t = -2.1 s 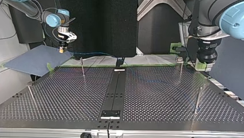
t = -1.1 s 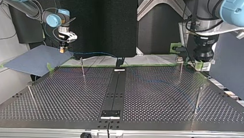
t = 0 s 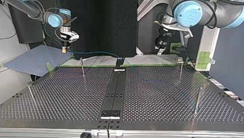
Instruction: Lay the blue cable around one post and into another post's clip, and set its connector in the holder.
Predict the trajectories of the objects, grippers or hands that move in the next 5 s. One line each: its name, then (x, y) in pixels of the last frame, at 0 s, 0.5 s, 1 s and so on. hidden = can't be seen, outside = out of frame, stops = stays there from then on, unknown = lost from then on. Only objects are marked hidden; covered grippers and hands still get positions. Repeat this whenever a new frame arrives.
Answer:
robot's left gripper: (158, 51) (151, 40) (146, 28) (138, 24) (123, 26) (112, 27) (103, 32) (98, 37) (99, 44) (102, 46) (104, 47)

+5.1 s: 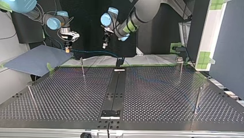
robot's left gripper: (105, 46) (108, 43) (106, 47) (105, 50) (106, 54) (107, 55) (106, 55) (106, 55) stops

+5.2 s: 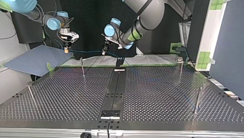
blue cable: (149, 80) (149, 80) (149, 80) (149, 80) (149, 80) (149, 80) (148, 80) (146, 80) (145, 79) stops
robot's left gripper: (103, 54) (103, 54) (102, 54) (101, 53) (101, 53) (101, 53) (97, 54) (94, 55) (88, 54) stops
robot's right gripper: (68, 50) (67, 50) (66, 50) (66, 50) (66, 50) (66, 50) (66, 51) (65, 54) (64, 55) (60, 57) (57, 57)

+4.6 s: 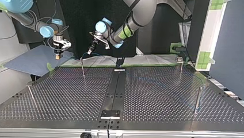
robot's right gripper: (59, 57) (57, 57) (54, 58) stops

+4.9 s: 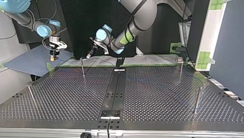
robot's left gripper: (88, 57) (90, 59) (91, 61) (93, 62) (92, 59) (90, 57) (88, 48) (89, 47) (91, 49) (92, 49) (94, 50)

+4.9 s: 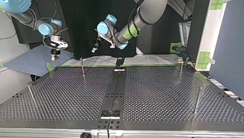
robot's left gripper: (94, 50) (94, 50) (94, 51) (94, 51) (95, 50) (97, 53) (106, 61) (109, 61) (114, 59) (119, 53) (124, 47)

